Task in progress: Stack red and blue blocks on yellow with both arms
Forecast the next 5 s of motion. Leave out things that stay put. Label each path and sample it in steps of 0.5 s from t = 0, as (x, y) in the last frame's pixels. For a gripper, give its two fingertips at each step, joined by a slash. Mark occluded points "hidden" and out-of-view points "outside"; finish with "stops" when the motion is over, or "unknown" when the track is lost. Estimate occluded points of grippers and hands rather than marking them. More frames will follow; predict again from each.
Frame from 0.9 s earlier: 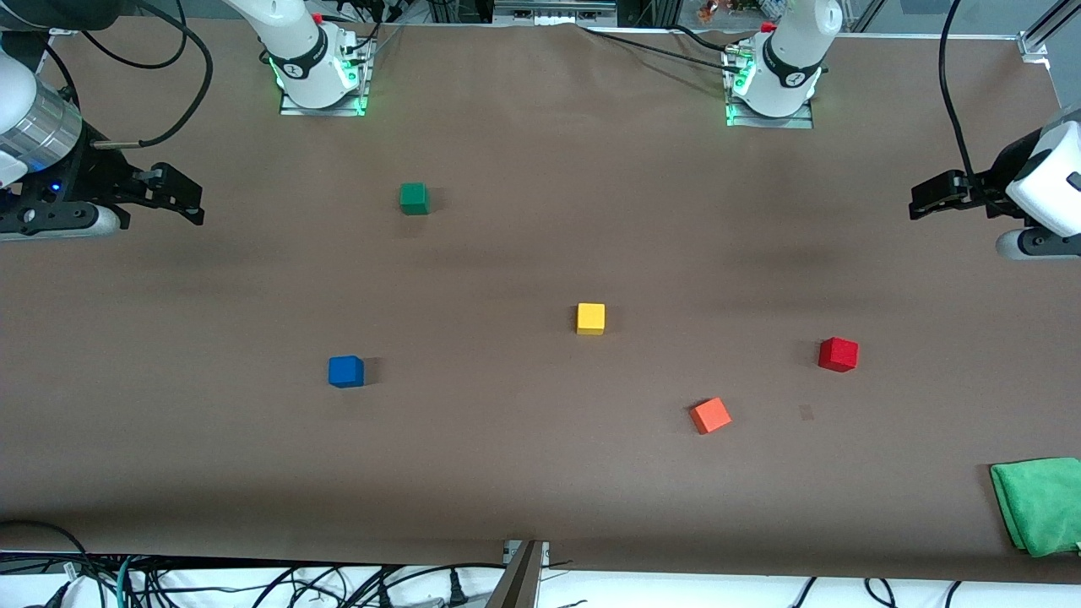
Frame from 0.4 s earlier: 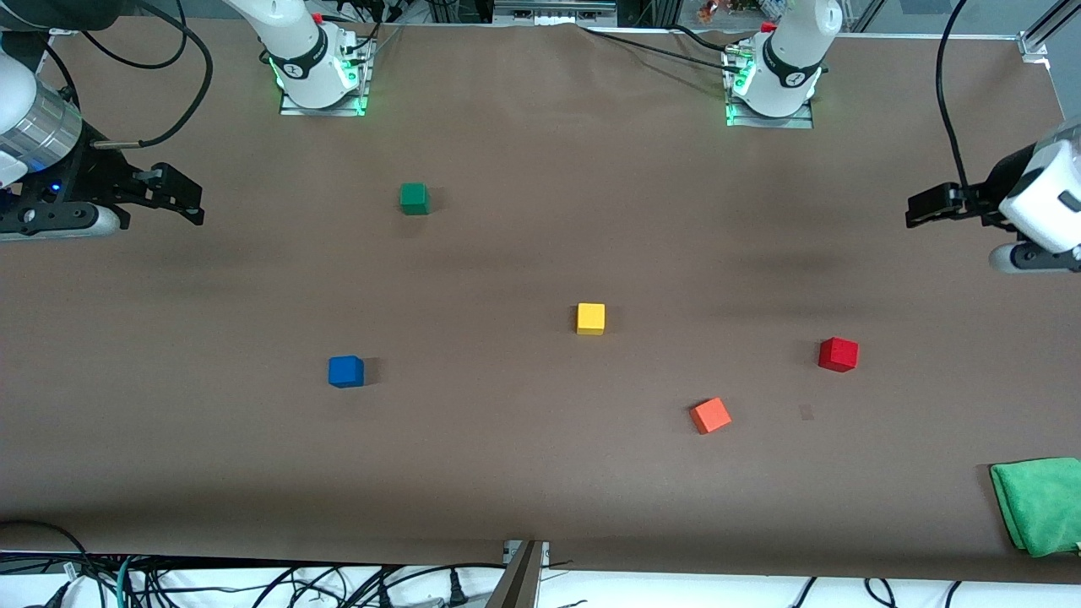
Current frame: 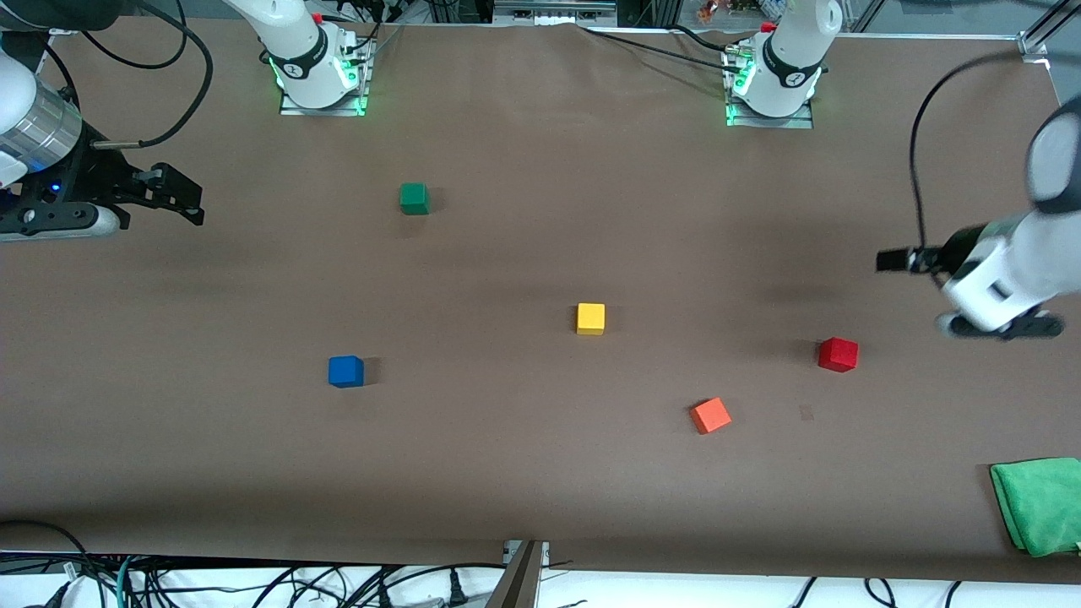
red block: (838, 355) (838, 355) (836, 355) (817, 351) (770, 343) (723, 335) (679, 327) (642, 318) (604, 308) (593, 306) (593, 307)
robot's left gripper: (879, 265)/(940, 264) (816, 318)/(865, 322) (807, 328)/(854, 337) (818, 344)/(866, 355) (829, 353)/(859, 359) (775, 345)/(802, 351) (639, 306)/(666, 308) (594, 301)/(621, 302) (576, 298)/(602, 299) stops
robot's right gripper: (131, 223)/(198, 220) (131, 223)/(198, 220) (130, 223)/(198, 220) (130, 223)/(197, 220) (131, 233)/(199, 229) (162, 287)/(225, 284) (205, 328)/(261, 321) (294, 371)/(341, 364) (315, 382)/(355, 378) (323, 380)/(348, 378) (305, 363)/(334, 361)

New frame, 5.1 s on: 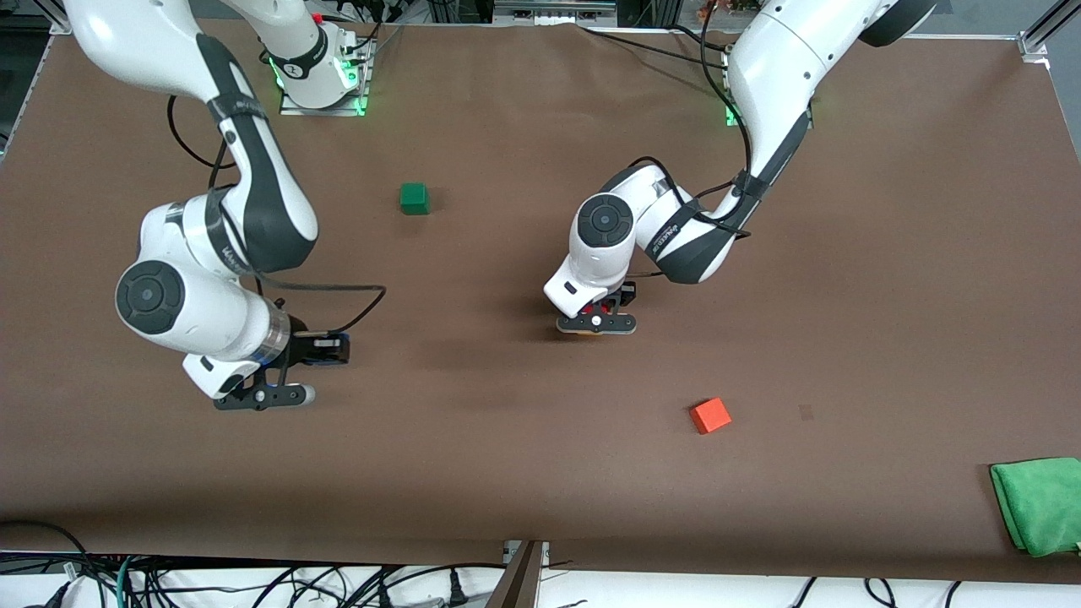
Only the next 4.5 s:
robot's left gripper: (576, 305)/(604, 306) (598, 325)/(649, 320) (727, 334)/(786, 325) (872, 293)/(939, 295) (928, 243)/(1000, 246) (917, 218)/(988, 218) (917, 222)/(987, 221) stops
robot's right gripper: (310, 360)/(339, 358) (373, 343)/(403, 346) (518, 301)/(545, 310) (566, 286)/(593, 294) (573, 305)/(600, 310) (570, 305)/(604, 311) (551, 303)/(599, 315) (439, 314)/(493, 331) (245, 259)/(304, 263) (173, 213)/(235, 212)

